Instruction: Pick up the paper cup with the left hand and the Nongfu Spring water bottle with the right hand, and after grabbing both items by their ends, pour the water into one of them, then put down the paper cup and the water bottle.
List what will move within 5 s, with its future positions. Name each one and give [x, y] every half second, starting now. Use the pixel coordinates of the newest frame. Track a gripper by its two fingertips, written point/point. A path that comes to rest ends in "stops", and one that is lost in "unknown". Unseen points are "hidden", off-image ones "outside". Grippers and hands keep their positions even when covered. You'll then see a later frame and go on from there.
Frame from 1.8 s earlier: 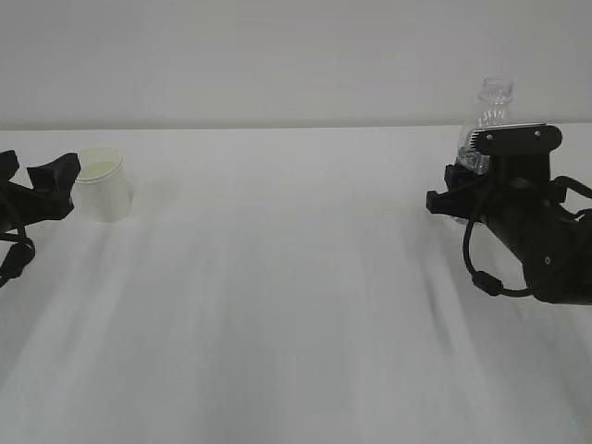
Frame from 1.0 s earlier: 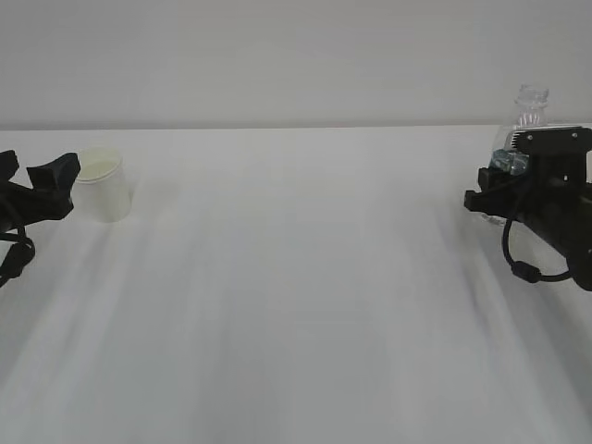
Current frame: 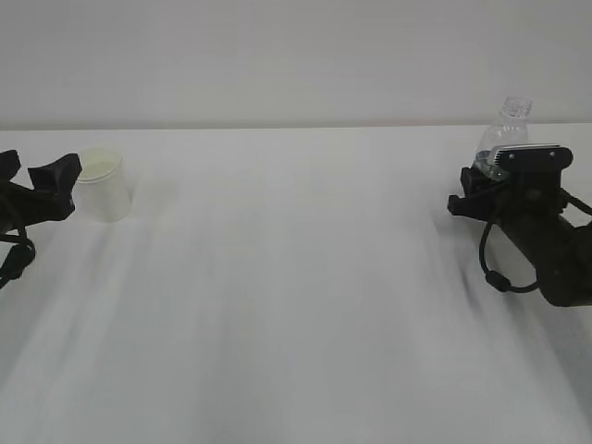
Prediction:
clear water bottle with green label: [497, 164] [489, 165] [482, 166] stops
robot's left gripper: [22, 157]/[73, 160] [24, 157]/[73, 160] [25, 157]/[74, 161] [25, 157]/[75, 161] [25, 155]/[74, 161] outside/[49, 129] outside/[1, 72] outside outside outside outside
robot's right gripper: [467, 177]/[495, 174] [456, 177]/[483, 173] [447, 178]/[488, 172] [455, 177]/[498, 170] [467, 178]/[513, 171] [488, 154]/[538, 146] [517, 132]/[574, 123] [562, 77]/outside outside outside outside

